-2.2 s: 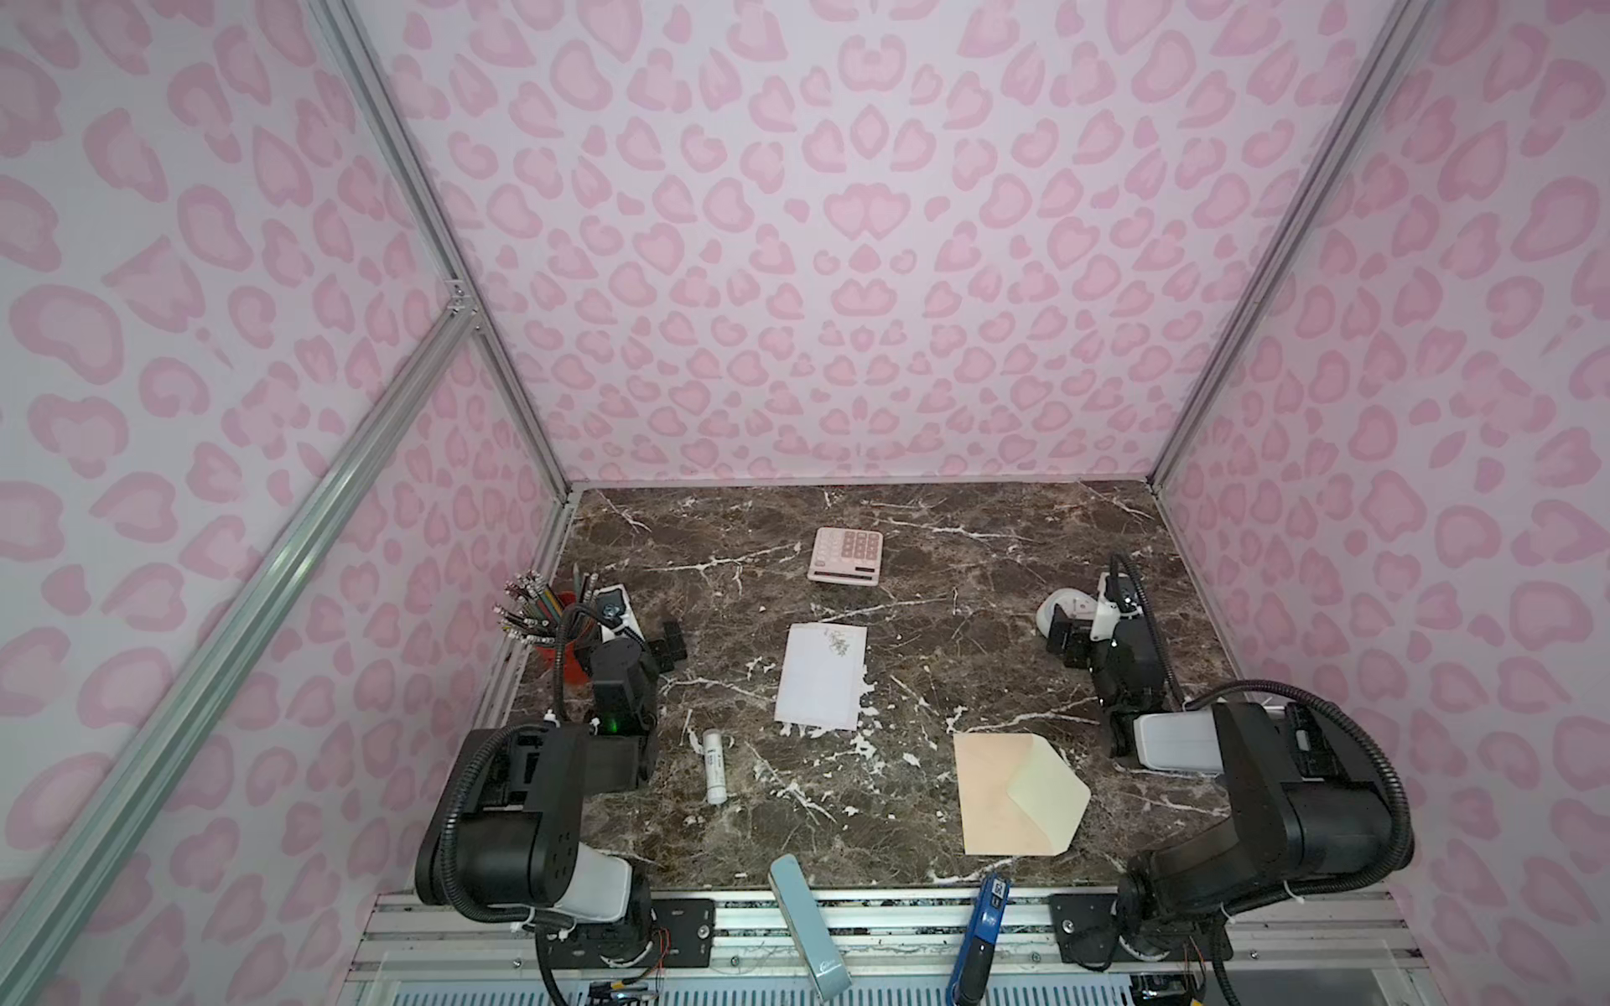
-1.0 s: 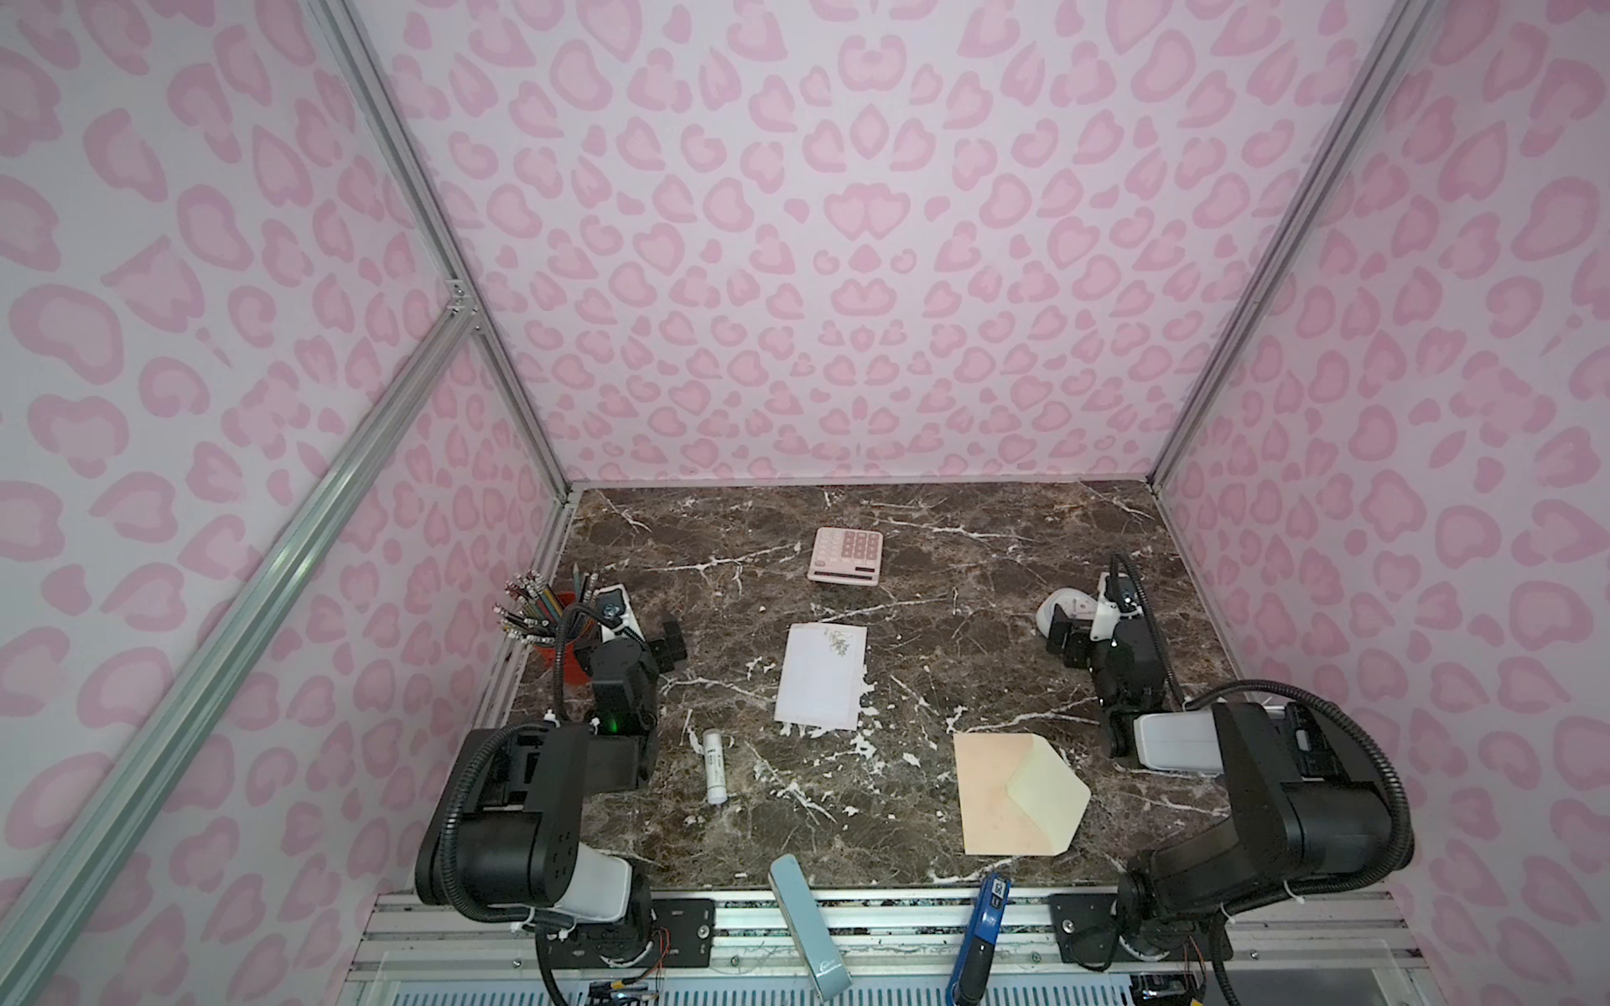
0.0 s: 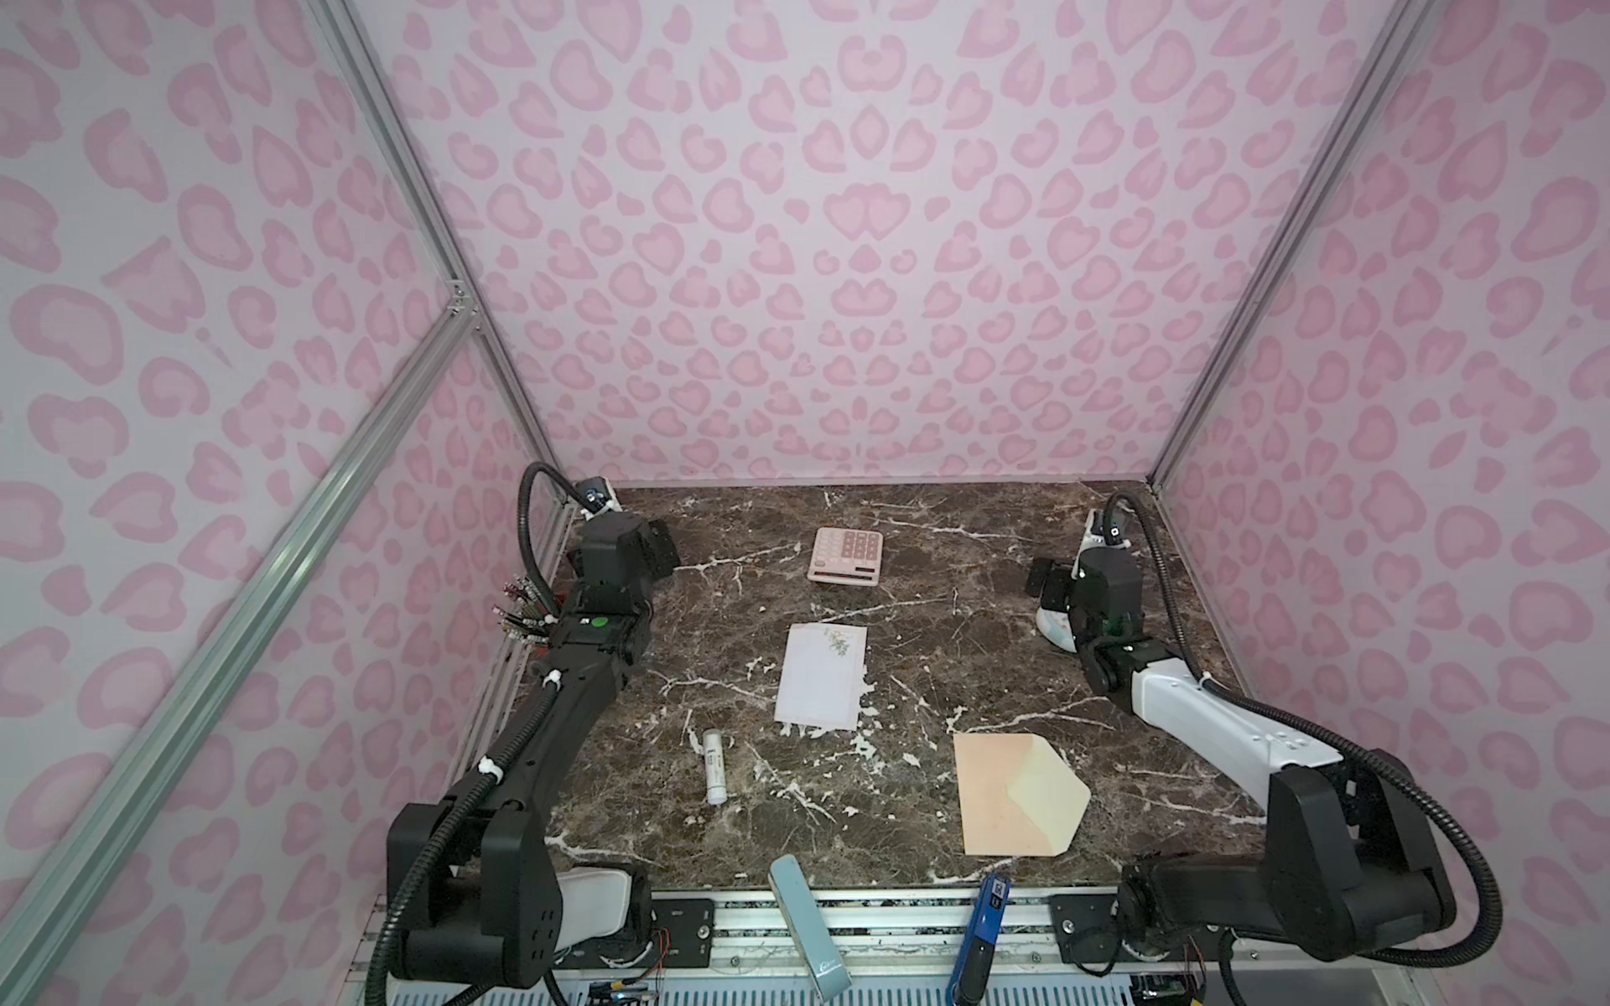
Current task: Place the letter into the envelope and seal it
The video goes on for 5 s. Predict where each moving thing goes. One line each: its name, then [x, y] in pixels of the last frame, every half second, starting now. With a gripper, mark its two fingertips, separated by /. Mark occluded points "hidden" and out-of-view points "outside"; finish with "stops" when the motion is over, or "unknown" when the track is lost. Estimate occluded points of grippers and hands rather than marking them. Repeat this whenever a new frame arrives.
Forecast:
robot's left gripper: [599, 538]/[654, 521] [644, 569]/[698, 552] [701, 605]/[744, 594] [719, 650]/[760, 638] [739, 671]/[778, 658] [760, 674]/[797, 662] [775, 680]/[809, 669] [781, 686]/[810, 678] [783, 685]/[810, 677] [786, 682]/[812, 674] [773, 651]/[803, 645]
robot's right gripper: [1045, 552]/[1110, 564] [1024, 558]/[1086, 576] [981, 596]/[1039, 607] [941, 616]/[994, 626] [889, 638]/[933, 642] [858, 632]/[893, 635] [854, 631]/[878, 633] [852, 631]/[870, 634] [849, 633]/[863, 636] [852, 631]/[853, 631] [856, 609]/[857, 609]

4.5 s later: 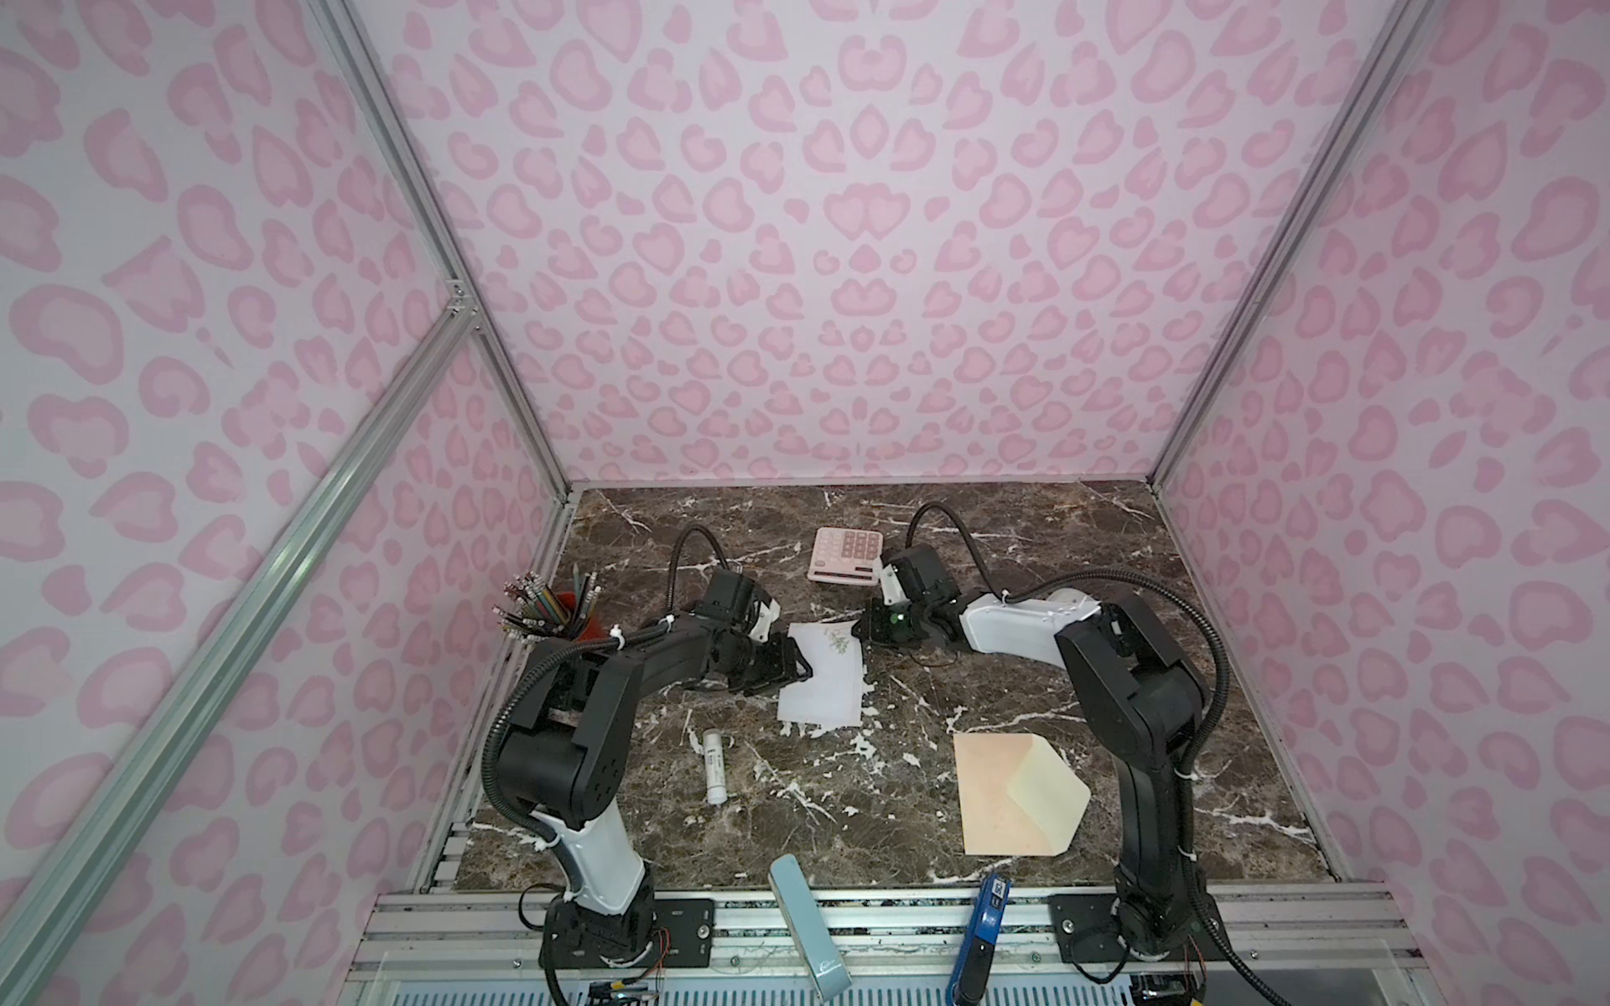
white paper letter: [823, 674] [853, 672] [883, 669] [904, 709] [908, 737] [908, 762] [908, 776] [901, 759] [867, 680] [856, 643] [860, 628]
robot's left gripper: [786, 682]/[812, 674] [773, 651]/[803, 645] [744, 651]/[784, 670] [758, 653]/[799, 701] [814, 673]/[845, 731] [845, 696]/[868, 750] [868, 720]/[878, 747] [876, 749]/[877, 751] [837, 675]/[838, 677] [812, 634]/[813, 635] [816, 615]/[818, 616]
robot's right gripper: [852, 631]/[853, 631] [856, 609]/[857, 609] [889, 623]/[889, 623] [911, 674]/[911, 673] [899, 707]/[899, 705] [893, 734]/[893, 732] [898, 735]/[898, 733] [897, 733]/[898, 730] [941, 693]/[978, 645] [957, 651]/[993, 643] [944, 629]/[976, 626]

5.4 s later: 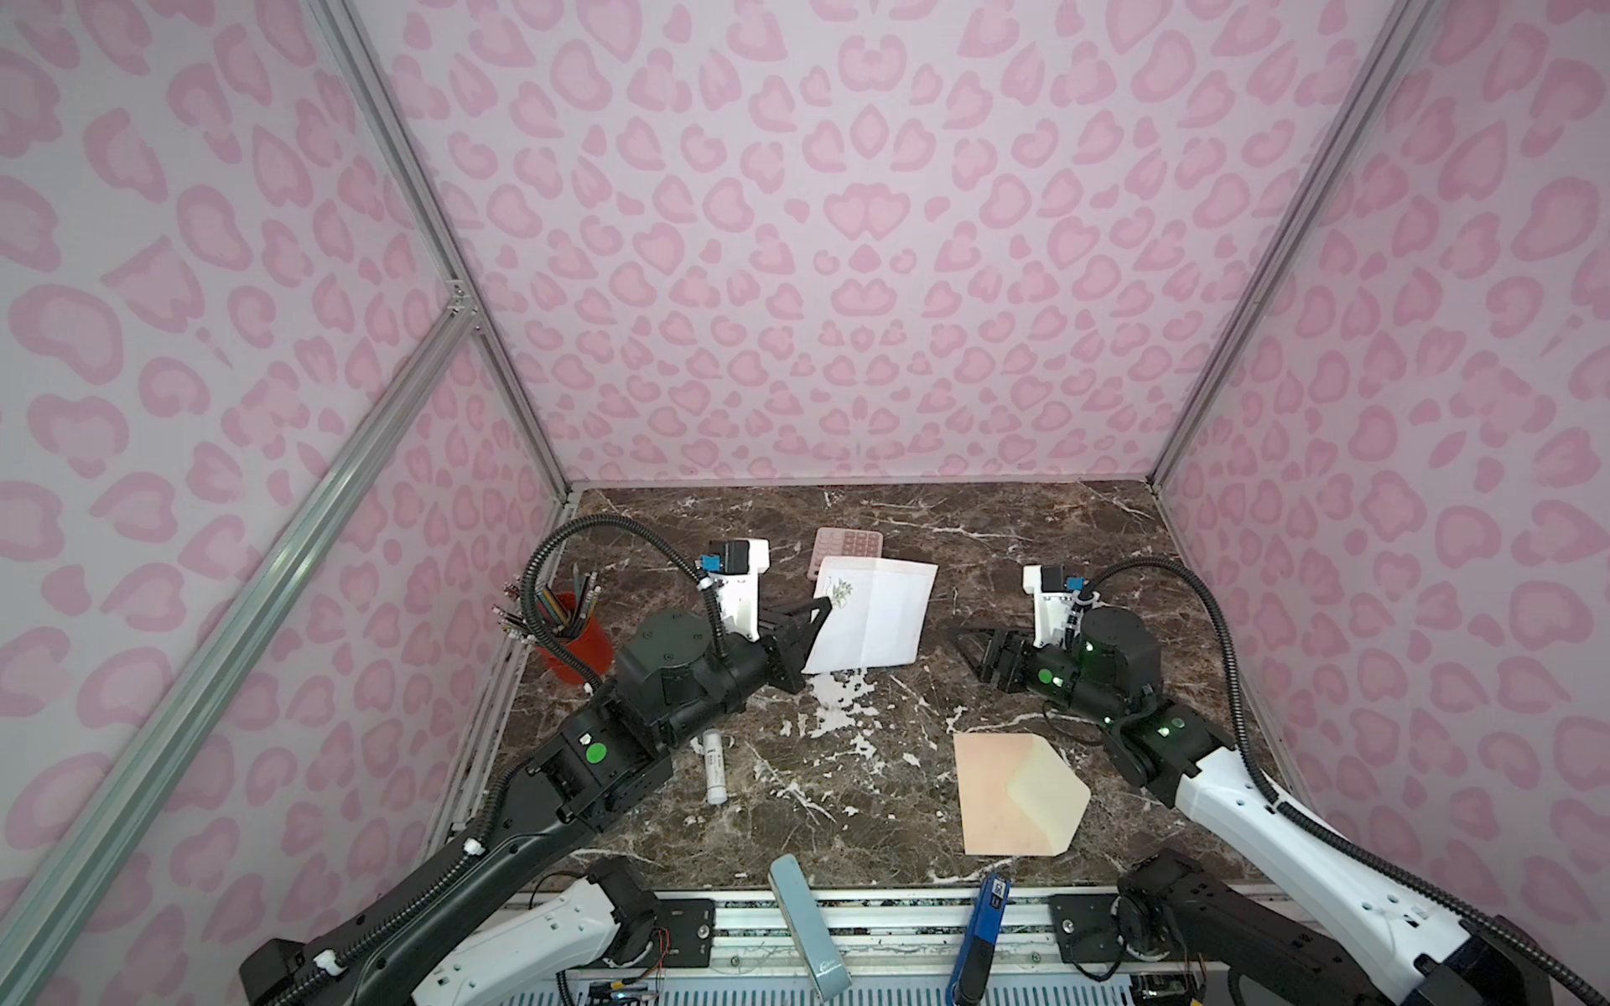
white paper letter: [870, 614] [881, 621] [888, 631] [888, 639] [870, 644] stops
robot's left gripper: [829, 602]/[830, 602] [834, 608]/[835, 609] [834, 613]/[835, 613] [846, 620]/[847, 621] [857, 626]/[858, 627] [863, 629]/[864, 629] [861, 629]/[862, 629] [855, 626]/[856, 627] stops
robot's right gripper: [948, 632]/[975, 632] [925, 627]/[950, 626] [918, 644]/[939, 635] [911, 648]/[931, 638] [904, 647]/[921, 636] [896, 647]/[909, 637] [891, 649]/[900, 638] [890, 647]/[894, 637] stops

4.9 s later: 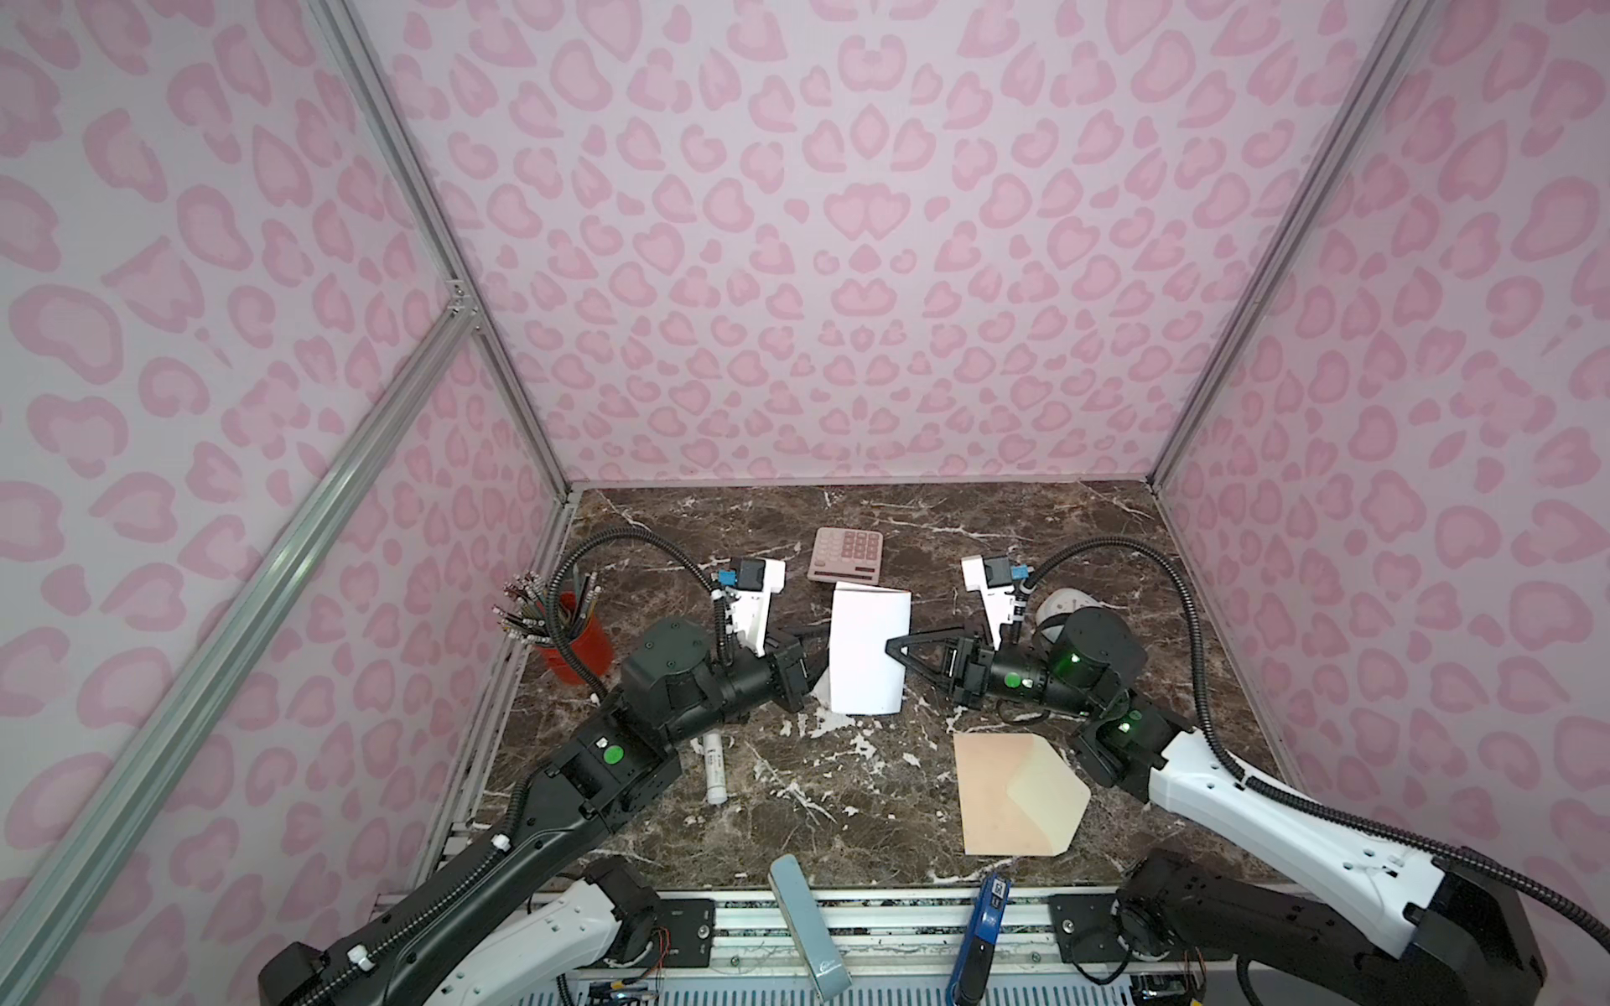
white paper letter: [865, 651] [863, 649] [863, 673] [860, 714] [859, 739] [862, 750] [859, 756] [855, 770] [855, 770] [851, 762] [845, 754]
robot's left gripper: [847, 631]/[848, 631] [830, 628]/[842, 632] [738, 631]/[785, 664] [806, 663]/[841, 721] [842, 685]/[866, 745] [860, 716]/[871, 753] [859, 733]/[860, 735] [857, 732]/[858, 734] [853, 734]/[853, 736] [843, 727]/[844, 729] [837, 726]/[838, 728]
robot's right gripper: [887, 645]/[888, 642] [885, 640]/[885, 640] [888, 653]/[888, 652] [873, 710]/[874, 709] [869, 736]/[869, 735] [868, 746]/[868, 745] [867, 750]/[867, 748] [857, 763]/[856, 742] [846, 751]/[846, 749] [852, 750]/[852, 748] [860, 748]/[860, 746]

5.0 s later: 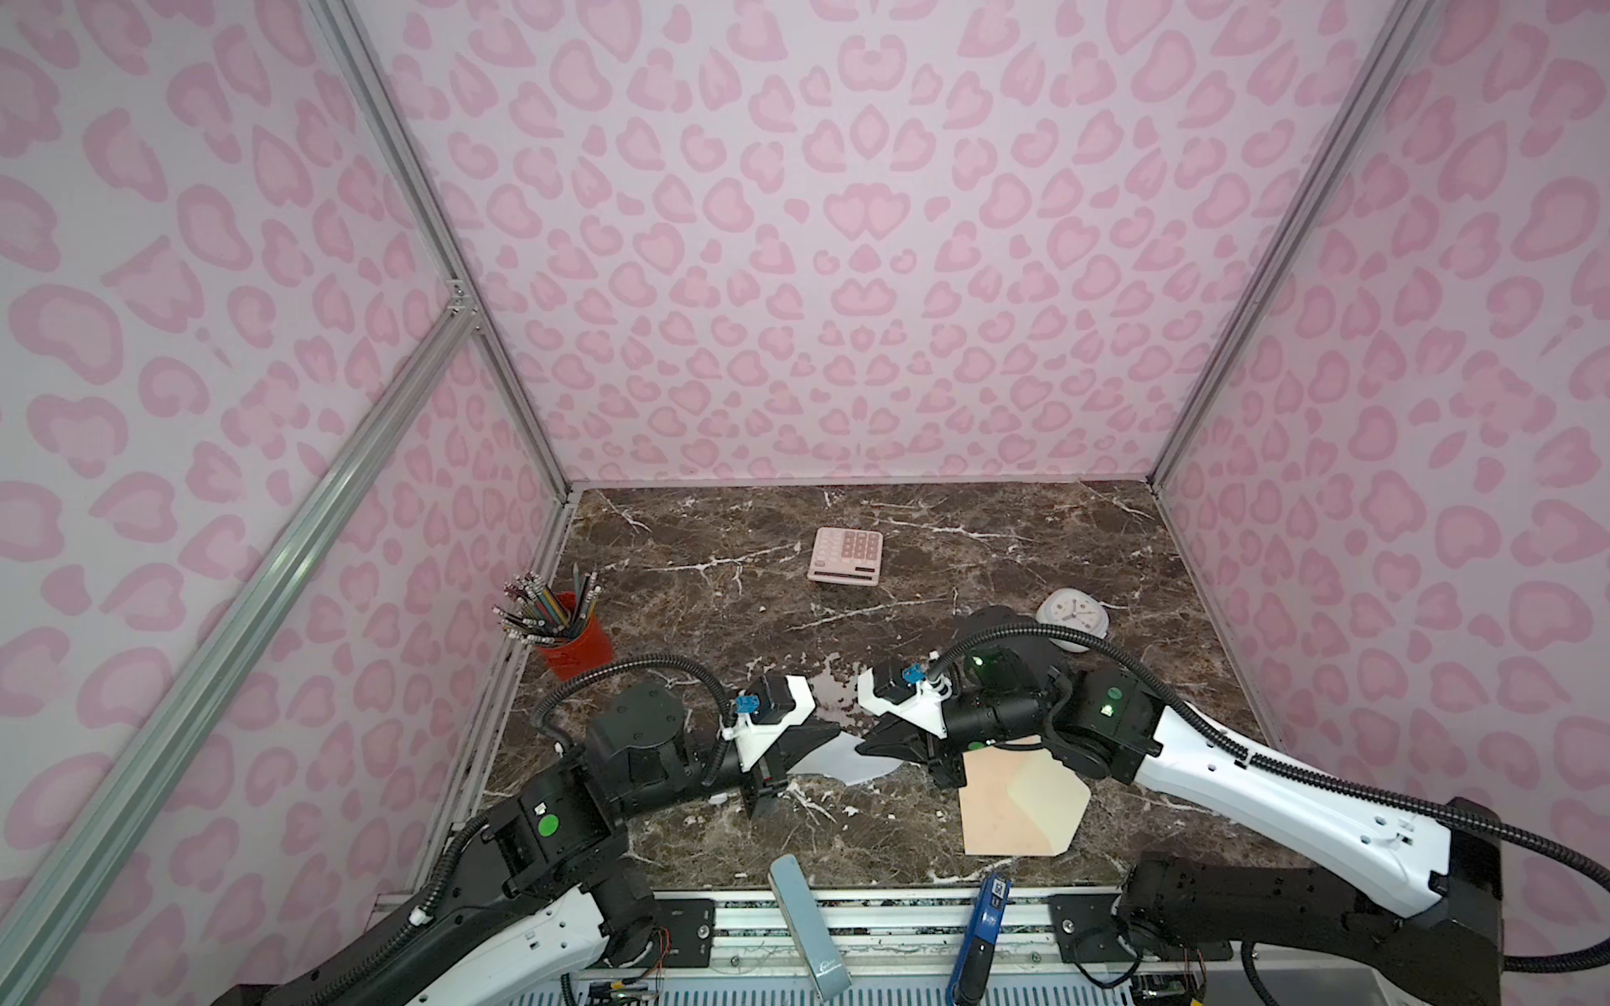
white paper letter: [845, 754] [838, 749] [835, 747] [844, 760] [852, 761] [846, 757] [841, 752] [838, 743] [845, 746] [855, 748] [834, 700]
robot's left gripper: [837, 726]/[838, 728] [833, 725]/[834, 726] [833, 724]/[834, 726] [851, 729]/[851, 731] [850, 729]/[850, 731] [845, 729]/[845, 730] [843, 727]/[844, 729] [819, 701]/[842, 756] [829, 696]/[853, 754] [859, 733]/[859, 735] [824, 668]/[825, 669]
robot's right gripper: [859, 748]/[859, 747] [874, 752]/[874, 749] [884, 765]/[886, 735] [848, 760]/[847, 720] [848, 756]/[848, 744] [873, 756]/[873, 749] [883, 754]/[883, 753] [885, 752]/[886, 750] [889, 757]/[889, 756] [893, 760]/[893, 758] [909, 724]/[924, 687]

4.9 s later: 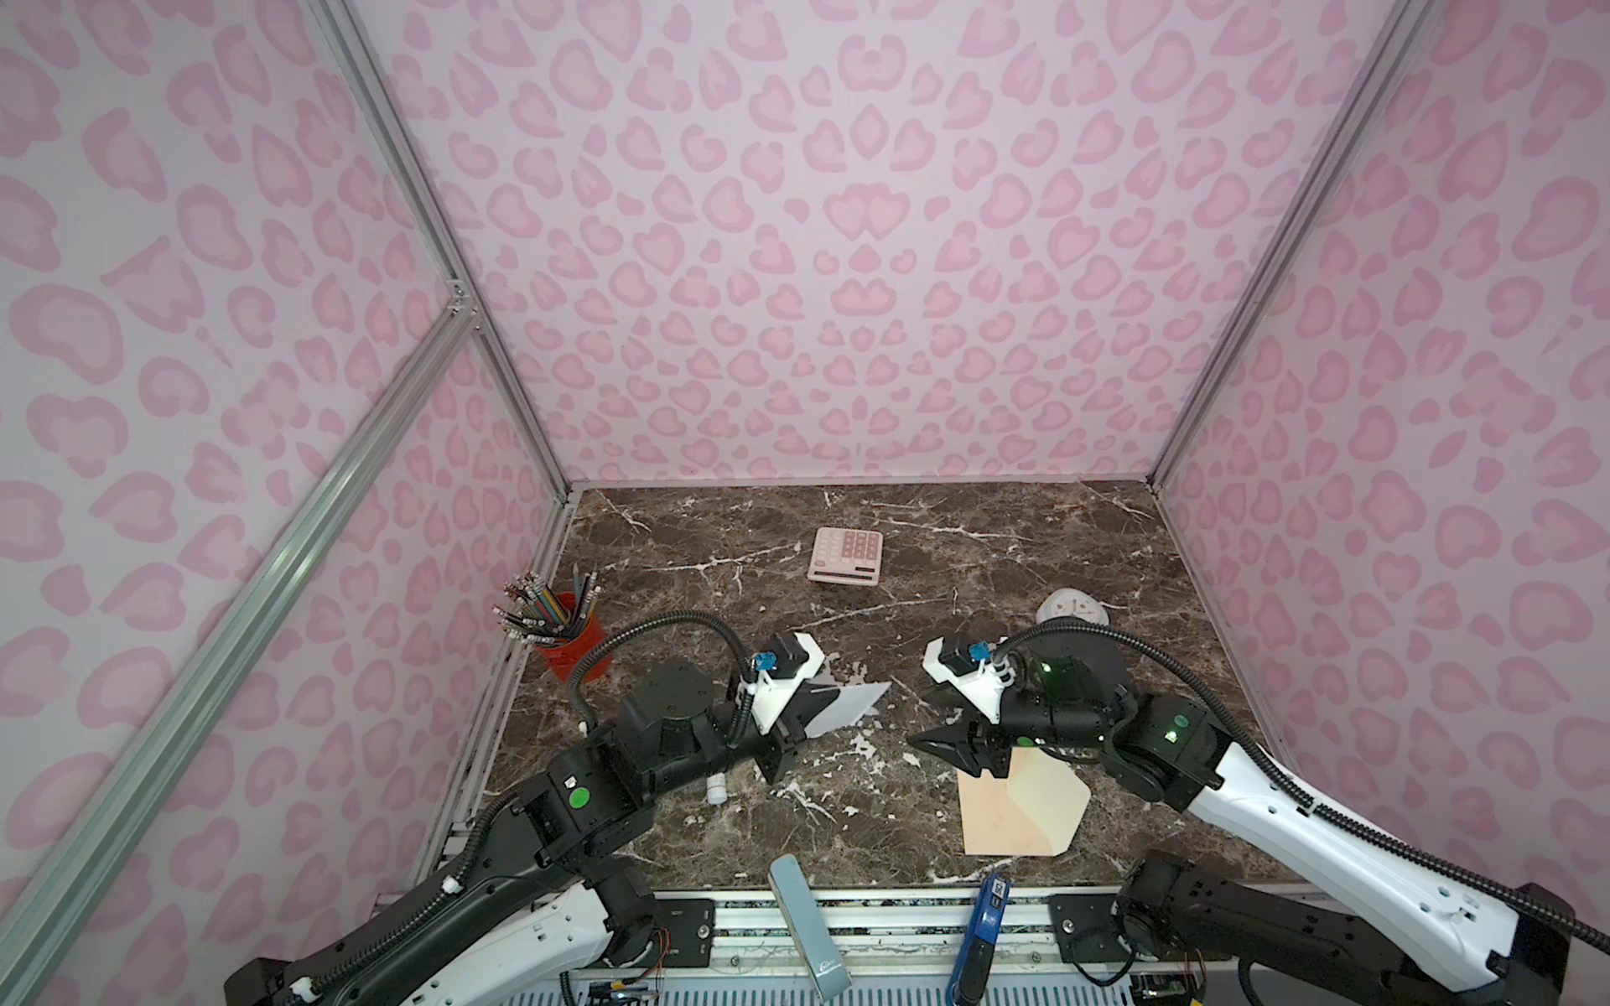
white paper letter: [840, 709] [795, 641] [791, 627] [795, 622] [795, 626] [793, 636] [790, 645] stops
robot's left gripper: [835, 687]/[835, 688] [778, 622]/[779, 622] [768, 612]/[769, 612] [773, 607]/[773, 606] [779, 609]/[780, 608] [765, 636]/[783, 614] [746, 653]/[774, 617] [740, 657]/[776, 617] [728, 656]/[773, 618] [726, 646]/[776, 623] [754, 682]/[807, 676]
robot's right gripper: [908, 738]/[920, 697] [922, 657]/[944, 639] [924, 655]/[948, 641] [909, 665]/[934, 650] [887, 681]/[908, 662] [887, 682]/[908, 662] [885, 675]/[906, 656] [888, 671]/[909, 653] [894, 671]/[916, 653] [918, 676]/[943, 659] [957, 680]/[990, 675]

